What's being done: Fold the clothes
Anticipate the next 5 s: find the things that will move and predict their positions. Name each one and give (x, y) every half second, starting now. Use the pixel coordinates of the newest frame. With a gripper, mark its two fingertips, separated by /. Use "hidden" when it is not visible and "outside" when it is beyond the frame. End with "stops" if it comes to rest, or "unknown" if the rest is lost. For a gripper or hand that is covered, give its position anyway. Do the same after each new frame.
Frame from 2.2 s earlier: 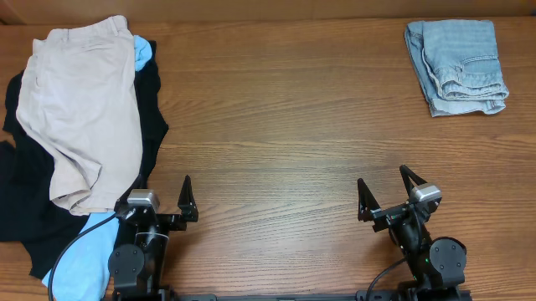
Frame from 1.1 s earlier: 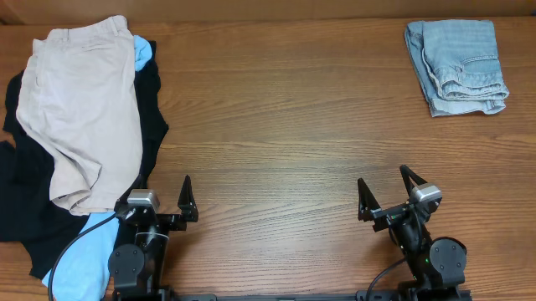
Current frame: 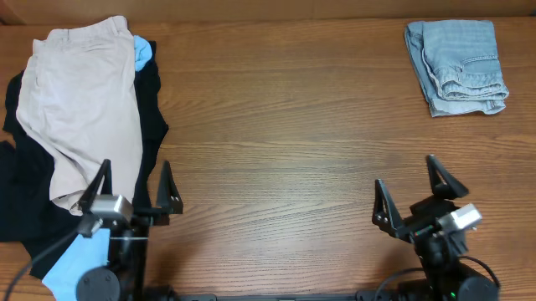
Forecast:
beige shorts: (85, 114) (85, 114) (85, 114) (85, 114) (85, 114) (85, 114) (90, 113) (113, 107) (179, 109) (220, 112) (222, 113)
black garment: (77, 163) (77, 163) (77, 163) (77, 163) (77, 163) (77, 163) (77, 163) (79, 162) (94, 156) (105, 153) (106, 152)
light blue garment: (103, 192) (103, 192) (103, 192) (103, 192) (103, 192) (103, 192) (104, 192) (106, 191) (125, 189) (137, 187) (137, 187)
robot's left gripper: (110, 162)/(163, 162) (93, 115)/(150, 109) (100, 93)/(154, 91) (77, 87)/(123, 79) (24, 124)/(61, 109) (41, 118)/(54, 113) (59, 117)/(59, 117) (149, 56)/(149, 56) (317, 87)/(317, 87) (340, 106)/(370, 123) (217, 32)/(255, 33)
robot's right gripper: (378, 179)/(427, 157) (388, 148)/(440, 128) (368, 103)/(415, 98) (333, 117)/(368, 115) (330, 119)/(364, 118) (330, 117)/(364, 116) (332, 116)/(362, 114) (348, 101)/(375, 102) (431, 99)/(461, 116) (446, 101)/(476, 122) (413, 99)/(446, 114)

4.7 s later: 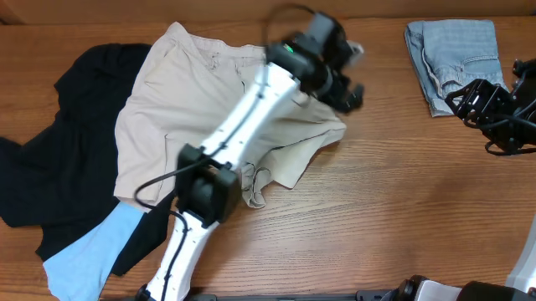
beige shorts: (222, 113) (222, 113) (222, 113) (222, 113) (221, 113) (219, 113) (219, 106) (310, 121) (307, 135) (305, 144) (305, 144)
robot's left gripper: (324, 82)/(357, 96) (146, 46)/(187, 38) (119, 114)/(154, 100) (128, 125)/(160, 112) (119, 87)/(154, 73) (141, 50)/(182, 45) (147, 46)/(189, 43) (141, 46)/(184, 44) (149, 66)/(190, 64) (184, 98)/(212, 100) (205, 111)/(205, 111)
robot's right gripper: (445, 101)/(476, 122) (385, 99)/(416, 110) (355, 99)/(385, 105) (351, 101)/(380, 108) (328, 118)/(355, 122) (328, 142)/(330, 142) (334, 81)/(334, 81) (384, 65)/(384, 65) (387, 101)/(387, 101) (385, 107)/(426, 121) (385, 104)/(426, 118)

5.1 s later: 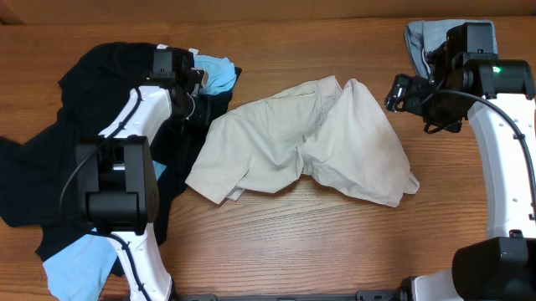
beige shorts: (305, 144) (305, 144) (305, 144) (305, 144) (304, 147) (302, 160) (300, 165) (297, 167) (294, 159) (269, 117) (247, 73)
black garment: (108, 151) (100, 154) (90, 157) (75, 162) stops
light blue garment: (137, 187) (127, 189) (114, 191) (95, 194) stops
robot's left gripper: (207, 114)/(207, 114) (203, 116)/(203, 116) (149, 115)/(150, 115) (117, 115)/(149, 106) (133, 82)/(165, 73) (172, 72)/(206, 72) (232, 66)/(265, 78) (276, 90)/(303, 111) (296, 113)/(296, 113) (247, 40)/(247, 41) outside
robot's right gripper: (385, 104)/(426, 118) (385, 104)/(426, 117) (385, 104)/(426, 117) (375, 98)/(414, 111) (297, 117)/(316, 115) (323, 181)/(325, 181) (323, 178)/(334, 181) (345, 156)/(372, 164) (346, 155)/(372, 163) (335, 141)/(361, 148) (300, 124)/(323, 125)

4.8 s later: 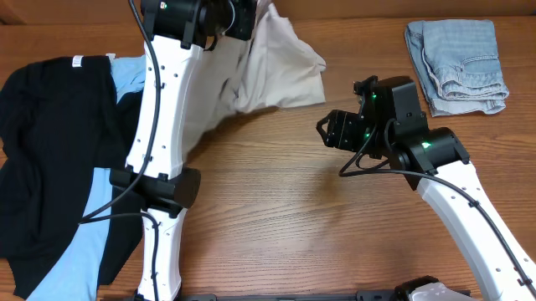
beige shorts: (239, 74) (260, 72) (277, 71) (278, 69) (280, 68) (277, 74) (284, 90) (296, 109) (289, 133) (290, 144) (292, 143)
robot's left gripper: (248, 13)/(248, 13) outside outside outside outside outside outside (226, 29)/(226, 29) (241, 71)/(243, 71) (230, 89)/(252, 92) (216, 63)/(254, 68)
robot's right gripper: (316, 127)/(339, 131) (282, 121)/(305, 119) (254, 125)/(280, 120) (252, 114)/(280, 110) (267, 106)/(269, 106) (287, 129)/(287, 129) (360, 126)/(360, 126) (423, 113)/(423, 113) (395, 139)/(395, 139) (387, 135)/(387, 135) (371, 121)/(404, 131)

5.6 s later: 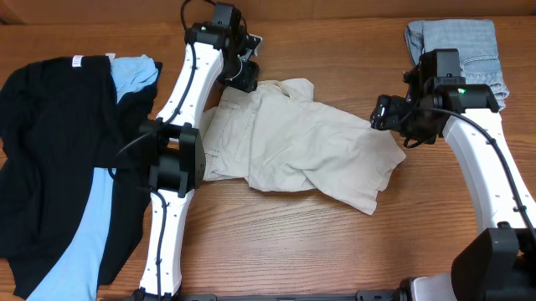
beige shorts: (293, 142) (288, 135) (282, 132) (281, 132) (291, 113) (302, 89) (314, 64) (320, 75) (326, 85) (330, 89) (289, 131)
robot's left gripper: (244, 81)/(255, 84) (242, 69)/(243, 70) (235, 61)/(236, 61) (234, 61)/(236, 61) (230, 63)/(231, 63) (219, 52)/(220, 52) outside (109, 27)/(111, 27) (188, 2)/(189, 3) (184, 10)/(186, 10) (106, 63)/(108, 63)
robot's right gripper: (371, 121)/(405, 130) (369, 123)/(403, 133) (356, 143)/(385, 154) (362, 141)/(387, 151) (364, 143)/(374, 147) (397, 109)/(398, 110) (496, 57)/(496, 57) outside (534, 84)/(534, 84) (518, 87)/(519, 87) (521, 150)/(522, 150)

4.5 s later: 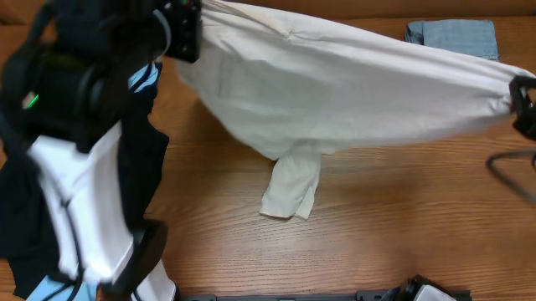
beige shorts: (330, 89) (289, 131) (294, 128) (294, 110) (284, 106) stops
robot's left gripper: (184, 10)/(186, 10) (106, 63)/(108, 63) (196, 25)/(197, 25) (218, 7)/(222, 8) (187, 8)/(228, 9) (132, 22)/(189, 20) (159, 49)/(209, 47) (161, 66)/(209, 65) stops
robot's right gripper: (518, 87)/(519, 87) (521, 150)/(522, 150) (502, 89)/(503, 89) (424, 52)/(425, 53) (389, 48)/(418, 62) (402, 93)/(424, 108) (366, 149)/(402, 155) (321, 190)/(341, 189) (314, 206)/(315, 206) (337, 191)/(345, 193) (305, 209)/(318, 207)

